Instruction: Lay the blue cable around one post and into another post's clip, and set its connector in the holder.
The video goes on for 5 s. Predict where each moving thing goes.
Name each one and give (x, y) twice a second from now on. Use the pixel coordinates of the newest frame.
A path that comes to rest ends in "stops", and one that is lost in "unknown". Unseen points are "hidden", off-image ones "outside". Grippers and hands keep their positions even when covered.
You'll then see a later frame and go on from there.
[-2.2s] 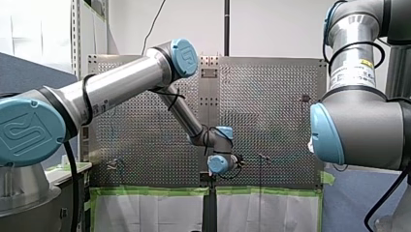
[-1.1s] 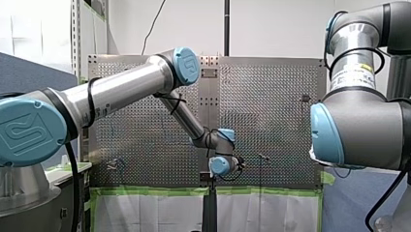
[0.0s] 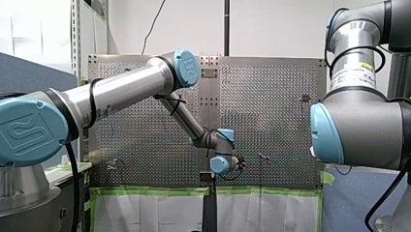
robot's left gripper: (243, 163) (241, 163) (241, 163) (241, 164) (241, 169) (241, 163) (238, 171) (241, 174) (240, 172) (241, 164) (240, 167)

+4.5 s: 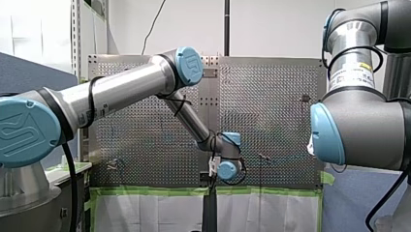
robot's left gripper: (241, 164) (240, 167) (239, 165) (239, 165) (239, 164) (240, 168) (240, 163) (239, 163) (241, 166) (244, 160) (250, 168)

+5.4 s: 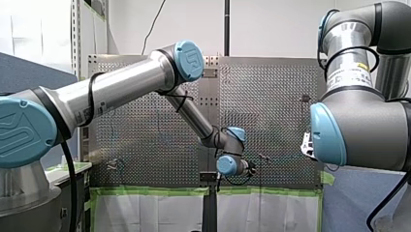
robot's left gripper: (253, 170) (252, 170) (252, 170) (250, 167) (247, 153) (241, 142) (240, 131) (234, 118) (215, 107) (202, 99) (194, 116)

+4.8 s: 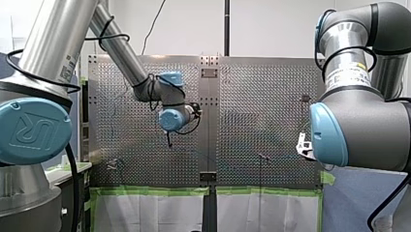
blue cable with connector: (180, 145) (180, 145) (180, 145) (180, 145) (182, 142) (184, 139) (187, 135) (191, 130) (193, 129) stops
robot's left gripper: (197, 110) (191, 122) (180, 132) (169, 143) (164, 145) (163, 145) (162, 146) (162, 146) (160, 147) stops
robot's right gripper: (307, 154) (306, 154) (305, 154) (306, 153) (304, 141) (299, 127) (293, 110) (300, 97) (308, 100) (311, 97) (318, 97)

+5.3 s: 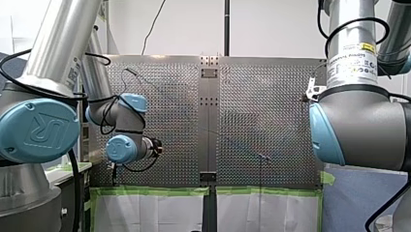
robot's right gripper: (317, 98) (313, 95) (310, 96) stops

